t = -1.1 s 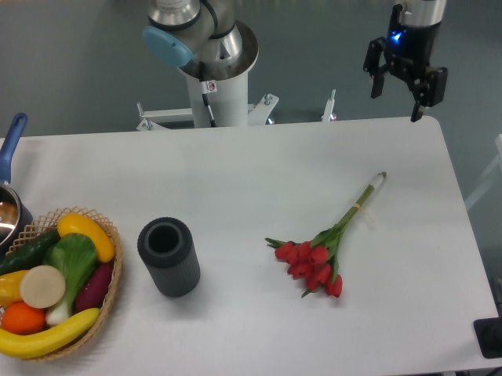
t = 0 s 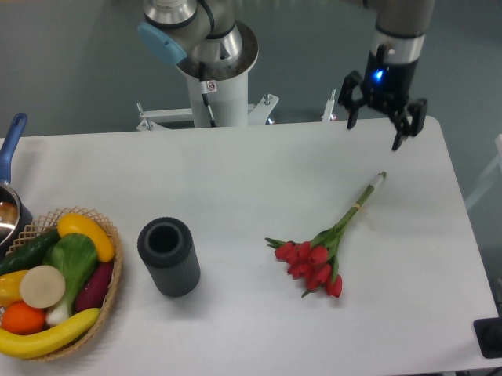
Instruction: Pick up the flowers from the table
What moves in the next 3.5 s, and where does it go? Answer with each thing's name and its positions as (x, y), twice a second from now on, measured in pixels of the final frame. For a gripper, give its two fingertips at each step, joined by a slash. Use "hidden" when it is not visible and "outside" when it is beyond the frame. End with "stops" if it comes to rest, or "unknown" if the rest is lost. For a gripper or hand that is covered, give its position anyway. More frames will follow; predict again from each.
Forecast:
red tulip bouquet: (325, 242) (325, 242) (325, 242) (325, 242) (325, 242) (326, 242) (331, 242) (336, 243)
gripper: (392, 148)/(350, 129) (371, 203)/(334, 180) (362, 226)/(328, 201) (355, 233)/(322, 210) (351, 241)/(318, 218) (344, 240)/(323, 225) (344, 238)/(333, 230) (350, 238)/(340, 232)

